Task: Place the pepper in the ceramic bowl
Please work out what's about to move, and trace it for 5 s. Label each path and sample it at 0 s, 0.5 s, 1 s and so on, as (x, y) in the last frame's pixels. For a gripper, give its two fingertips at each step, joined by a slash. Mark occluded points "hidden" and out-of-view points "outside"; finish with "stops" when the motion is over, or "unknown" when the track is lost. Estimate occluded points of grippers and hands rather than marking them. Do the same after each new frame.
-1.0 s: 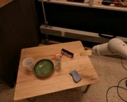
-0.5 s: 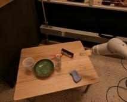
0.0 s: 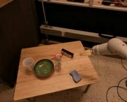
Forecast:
robot's right gripper: (90, 51)/(80, 54) (90, 51)/(80, 54) (89, 50)/(80, 54) (79, 42)/(74, 50) (71, 39)/(68, 50) (64, 41)/(62, 52) (61, 46)/(60, 57) (59, 48)/(58, 59) (57, 50)/(57, 60) (56, 51)/(55, 60) (56, 55)/(55, 57)

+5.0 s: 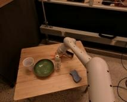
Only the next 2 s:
orange pepper: (57, 55) (58, 54) (54, 46) (49, 51) (46, 56)
robot's right gripper: (56, 55)/(55, 57) (55, 52)/(55, 53) (51, 46)/(51, 47) (46, 52)/(45, 53) (44, 54)/(43, 60)

